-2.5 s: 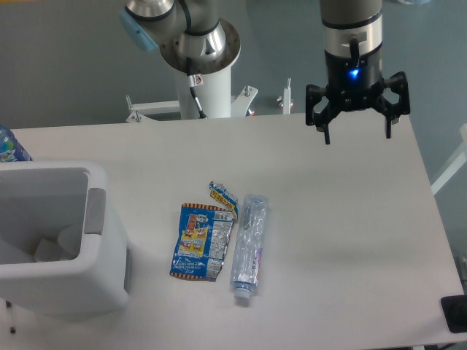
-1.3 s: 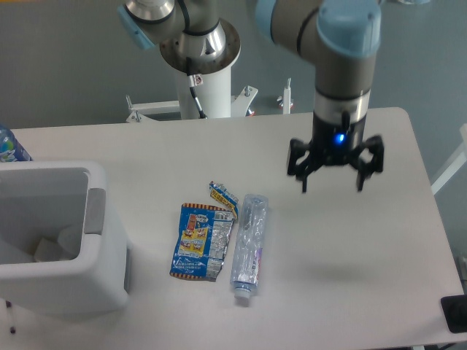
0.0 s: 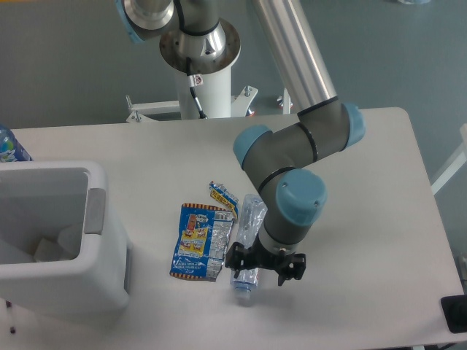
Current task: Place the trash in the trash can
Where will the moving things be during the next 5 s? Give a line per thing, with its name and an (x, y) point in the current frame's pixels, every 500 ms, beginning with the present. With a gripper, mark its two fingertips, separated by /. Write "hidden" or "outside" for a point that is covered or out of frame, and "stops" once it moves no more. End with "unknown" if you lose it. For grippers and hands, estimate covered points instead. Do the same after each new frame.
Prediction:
clear plastic bottle: (250, 246) (250, 246) (250, 246) (251, 246) (251, 247) (253, 247) (272, 245) (276, 248) (253, 245) (151, 218) (71, 208)
gripper: (278, 282)/(237, 275) (269, 281)/(229, 274) (267, 282)/(231, 276) (262, 281)/(235, 277) (261, 281)/(237, 277) (263, 282)/(238, 278) (280, 276)/(254, 271) (315, 277)/(280, 272) (282, 278)/(241, 272) (169, 246)/(124, 233) (34, 232)/outside

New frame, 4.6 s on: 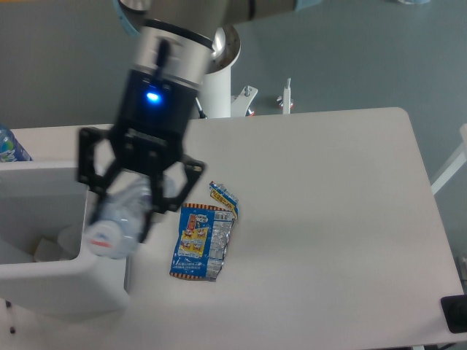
clear plastic bottle: (128, 211) (54, 207) (38, 231) (38, 244) stops
gripper: (139, 236)/(93, 221) (7, 231)/outside outside (19, 250)/outside (279, 250)/(212, 248) (281, 216)/(233, 218) (255, 201)/(217, 192) (244, 201)/(210, 188) (245, 208)/(211, 195) (244, 209)/(221, 201) (234, 206)/(231, 206)

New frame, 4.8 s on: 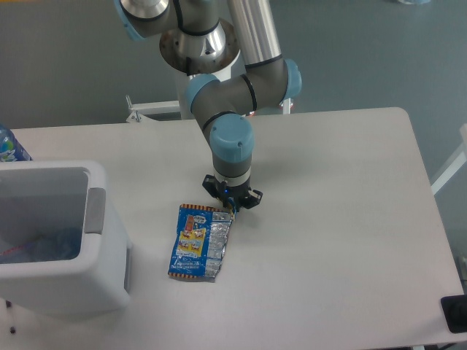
blue snack wrapper: (202, 238) (211, 236) (219, 234) (228, 232) (225, 225) (118, 200) (41, 187) (39, 202) (38, 213) (38, 221) (43, 234)
gripper: (237, 208)/(227, 204) (233, 207)/(233, 207) (247, 214)/(247, 214) (248, 211)/(248, 211) (237, 195)/(237, 195) (157, 156)/(157, 156) (11, 138)/(11, 138) (19, 164)/(19, 164) (30, 186)/(30, 186) (54, 198)/(5, 174) (57, 192)/outside

